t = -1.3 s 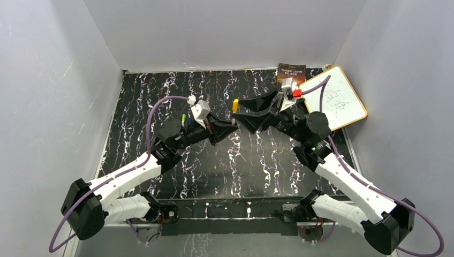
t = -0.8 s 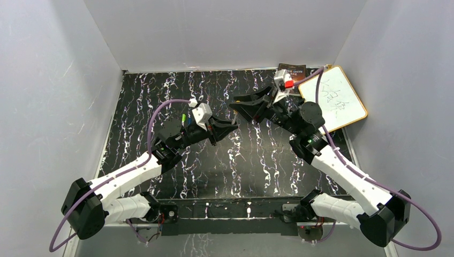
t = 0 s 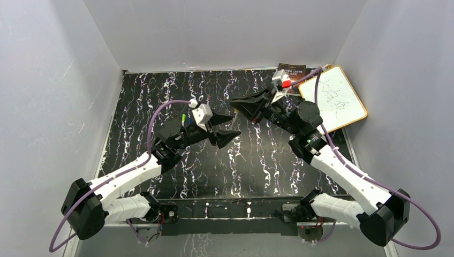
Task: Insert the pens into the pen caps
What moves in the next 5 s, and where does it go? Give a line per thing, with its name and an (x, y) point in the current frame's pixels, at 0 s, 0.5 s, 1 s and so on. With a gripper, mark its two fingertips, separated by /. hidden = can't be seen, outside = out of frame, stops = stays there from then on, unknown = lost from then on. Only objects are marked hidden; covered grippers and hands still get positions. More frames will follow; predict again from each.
yellow pen cap: (237, 109) (236, 113) (234, 119) (231, 125) (232, 126) (232, 127) (216, 110) (210, 128) hidden hidden hidden
white pen with yellow end: (234, 120) (234, 125) (234, 130) (234, 136) (235, 137) (234, 137) (215, 123) (210, 140) (203, 143) stops
robot's left gripper: (234, 118)/(241, 131) (216, 120)/(225, 137) (216, 122)/(225, 138) (215, 123)/(225, 139) (217, 124)/(226, 139) (216, 123)/(226, 138) (205, 120)/(218, 131) (204, 123)/(217, 133) (205, 124)/(215, 130) (197, 133)/(209, 132) (196, 140)/(206, 139)
robot's right gripper: (231, 100)/(232, 98) (232, 114)/(233, 112) (229, 123)/(231, 121) (229, 126)/(230, 124) (229, 128)/(231, 126) (228, 120)/(229, 119) (210, 109)/(212, 109) (205, 124)/(207, 124) (206, 119)/(214, 121) (221, 105)/(229, 106) (226, 114)/(235, 114)

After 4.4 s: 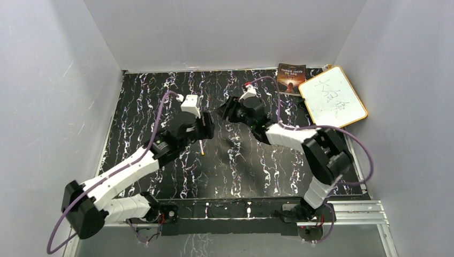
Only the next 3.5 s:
white pen with yellow end: (201, 143) (201, 143) (201, 143) (199, 140) (198, 136) (194, 133) stops
robot's left gripper: (201, 124)/(214, 125) (197, 138)/(207, 137) (195, 141)/(203, 141) (199, 136)/(200, 136) (195, 131)/(196, 131) (191, 128)/(195, 128) (188, 127)/(196, 127) (195, 114)/(204, 114)
robot's right gripper: (215, 110)/(224, 111) (224, 112)/(233, 112) (228, 115)/(236, 116) stops

